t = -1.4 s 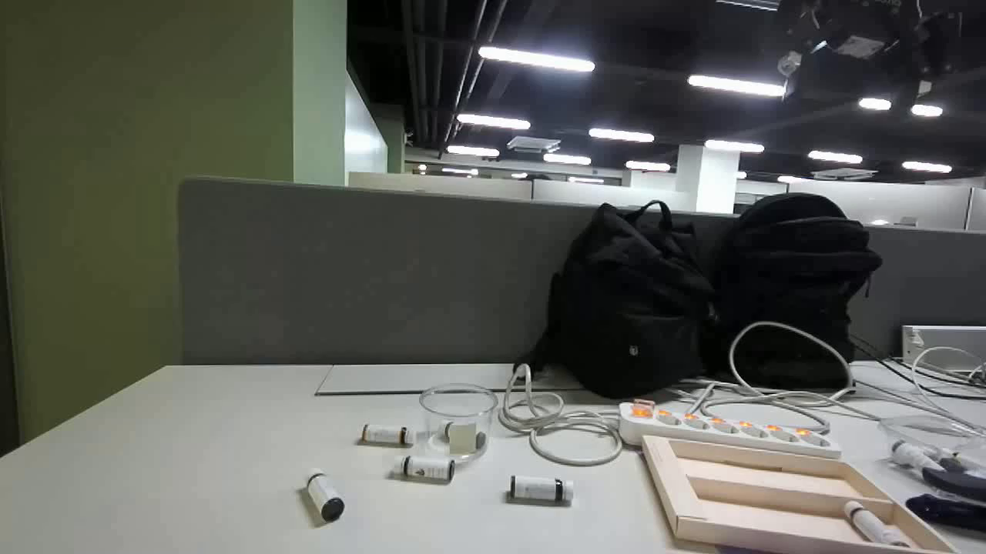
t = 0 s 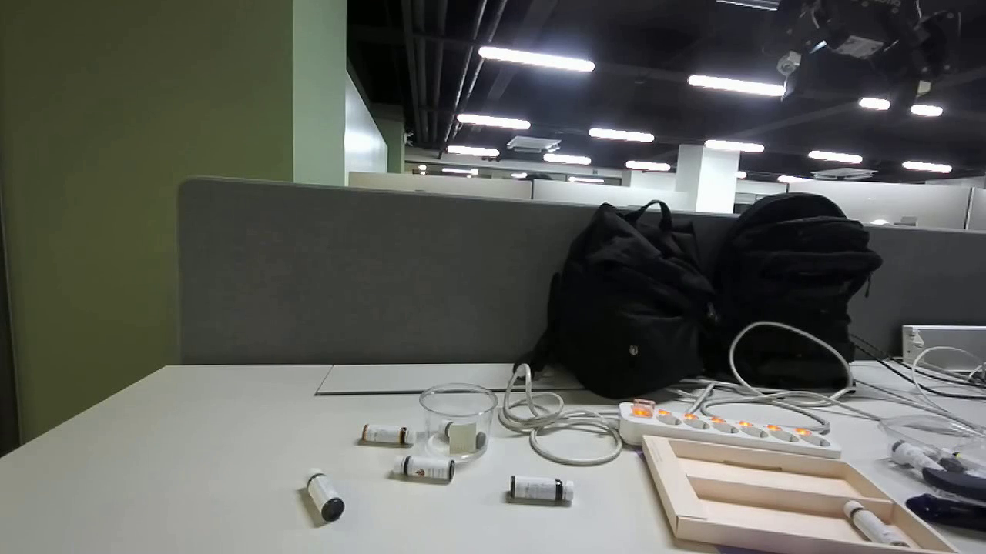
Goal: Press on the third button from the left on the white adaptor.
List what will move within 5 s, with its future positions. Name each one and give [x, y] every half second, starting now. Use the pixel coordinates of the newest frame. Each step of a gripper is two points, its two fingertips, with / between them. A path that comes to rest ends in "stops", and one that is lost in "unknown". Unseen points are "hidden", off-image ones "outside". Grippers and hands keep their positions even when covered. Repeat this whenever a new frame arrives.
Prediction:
black robot gripper: [783, 103]/[903, 119] [783, 103]/[903, 119] [783, 103]/[903, 119] [781, 103]/[901, 120] [737, 122]/[829, 151] [711, 158]/[791, 183] [688, 197]/[759, 215] [678, 241]/[734, 253] [720, 304]/[741, 310] [739, 331]/[747, 333] [741, 338]/[749, 340]

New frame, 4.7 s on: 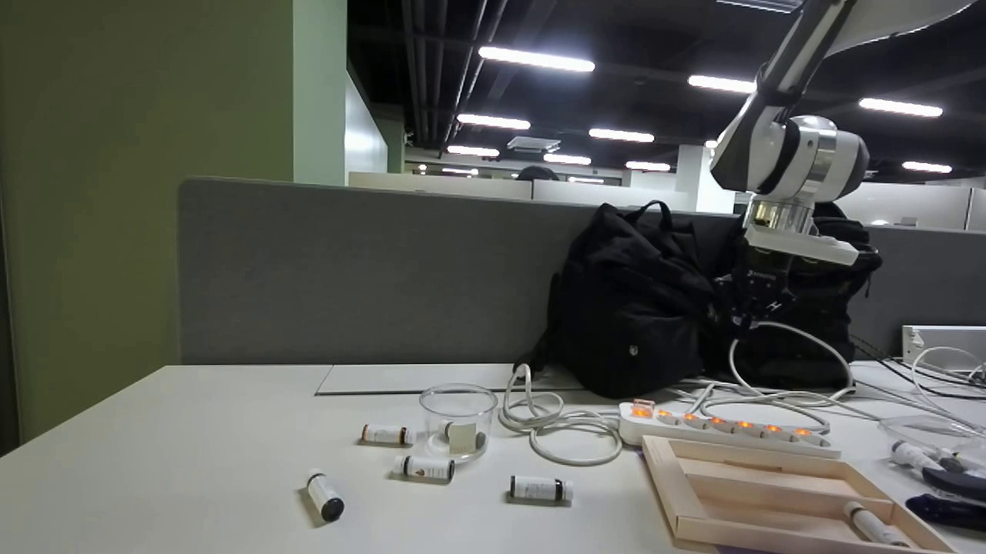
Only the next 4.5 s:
black robot gripper: [739, 334]/[747, 336] [745, 353]/[753, 354] [741, 392]/[749, 394] [737, 411]/[744, 413] [737, 415]/[745, 416] [738, 418]/[746, 420] [734, 420]/[742, 421] [733, 423]/[741, 423] [727, 383]/[735, 384] [721, 343]/[729, 345]

